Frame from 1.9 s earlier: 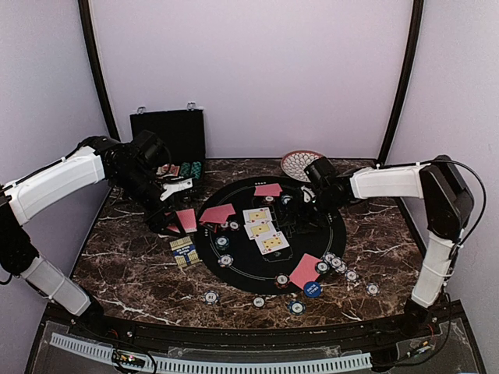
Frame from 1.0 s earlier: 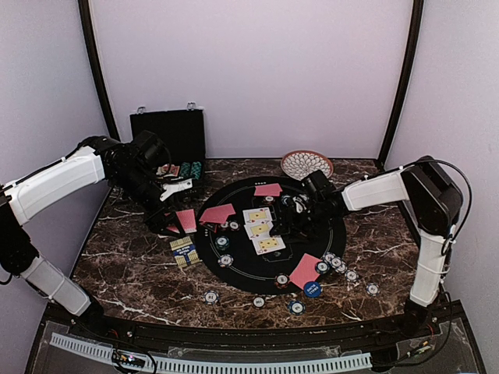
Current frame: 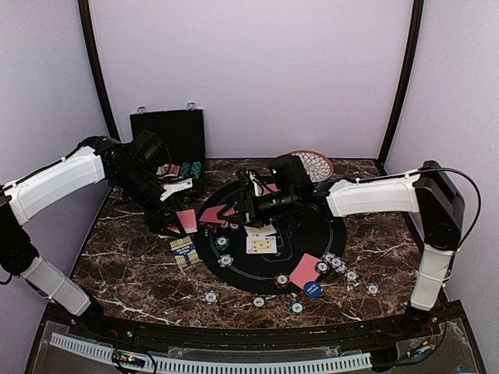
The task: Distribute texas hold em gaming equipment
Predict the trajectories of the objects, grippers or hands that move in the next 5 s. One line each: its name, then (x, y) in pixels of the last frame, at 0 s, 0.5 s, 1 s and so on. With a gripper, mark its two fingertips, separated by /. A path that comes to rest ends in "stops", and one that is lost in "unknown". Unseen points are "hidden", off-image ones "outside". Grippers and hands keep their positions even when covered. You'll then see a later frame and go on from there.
right gripper: (218, 215)/(231, 224) (197, 210)/(205, 223) (182, 211)/(193, 226) (182, 214)/(197, 234) (188, 210)/(200, 230) (184, 212)/(199, 230) (180, 214)/(198, 230) (186, 215)/(201, 229) (194, 214)/(203, 225) (185, 213)/(202, 226) (184, 218)/(201, 231)

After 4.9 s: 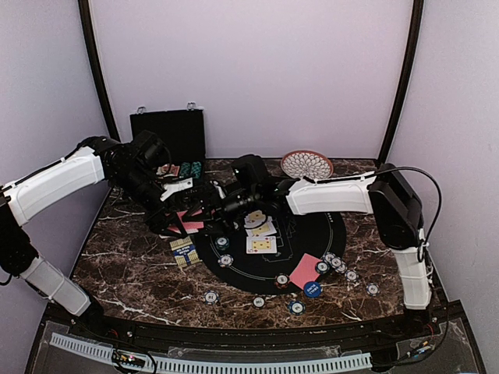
red-backed playing card: (188, 220) (195, 218) (195, 218) (195, 218) (195, 218) (195, 218) (220, 211) (251, 212) (286, 220) (291, 221) (290, 216)
right gripper: (182, 218)/(200, 231) (196, 214)/(212, 226) (202, 216)/(208, 220) (218, 208)/(221, 211) (212, 211)/(219, 217) (201, 217)/(211, 226) (227, 209)/(233, 214) (258, 209)/(262, 212) (291, 215)/(294, 219) (295, 214)/(298, 218) (293, 209)/(296, 212)

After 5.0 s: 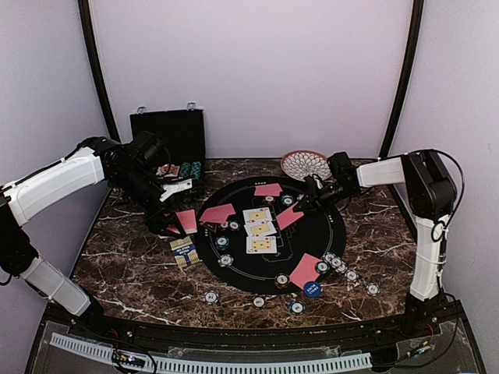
red-backed playing card: (182, 221) (182, 221) (182, 221) (182, 221) (182, 221) (182, 221) (182, 221) (185, 221) (193, 220) stops
right gripper: (293, 209)/(296, 211) (292, 207)/(296, 210) (291, 197)/(300, 204) (257, 197)/(270, 208) (206, 215)/(222, 230) (191, 214)/(210, 230) (179, 213)/(199, 230) (178, 219)/(198, 233) (193, 217)/(207, 229) (198, 217)/(208, 225) (203, 216)/(208, 221)

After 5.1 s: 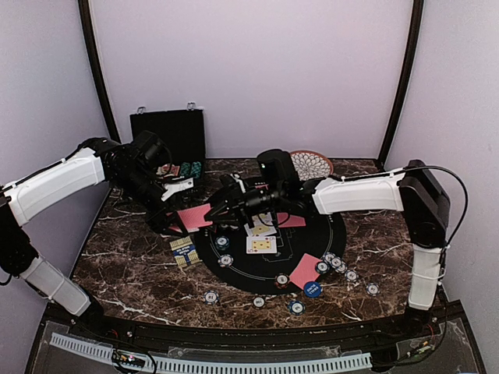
red-backed playing card: (195, 217) (229, 214) (284, 211) (290, 233) stops
deck of red-backed cards: (182, 222) (181, 225) (177, 231) (176, 230) (177, 229) (178, 228) (176, 229) (165, 225) (154, 234) (145, 251) (156, 257)
left gripper: (187, 232)/(183, 236) (185, 235)/(181, 239) (181, 241)/(177, 245) (180, 241)/(176, 245) (181, 240)/(177, 244) (182, 238)/(178, 242) (181, 239)/(177, 243) (170, 235)/(165, 239) (159, 243)/(153, 248) (150, 259)/(144, 263) (160, 265)/(154, 269)
right gripper: (204, 216)/(208, 220) (240, 213)/(244, 217) (292, 210)/(295, 214) (297, 231)/(301, 234) (300, 234)/(304, 237) (300, 231)/(306, 236) (305, 222)/(317, 230) (308, 203)/(320, 213) (311, 194)/(320, 204) (314, 190)/(324, 200) (315, 189)/(324, 199)

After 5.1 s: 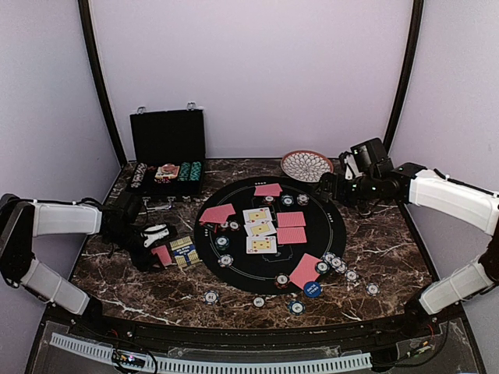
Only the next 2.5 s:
left gripper: (162, 266)/(156, 270) (166, 264)/(149, 269) (146, 216)/(135, 226) (142, 216)/(134, 232) (144, 212)/(137, 231) (146, 209)/(140, 230)
right gripper: (315, 189)/(324, 199) (321, 190)/(330, 202) (358, 203)/(364, 215) (380, 207)/(387, 220) stops

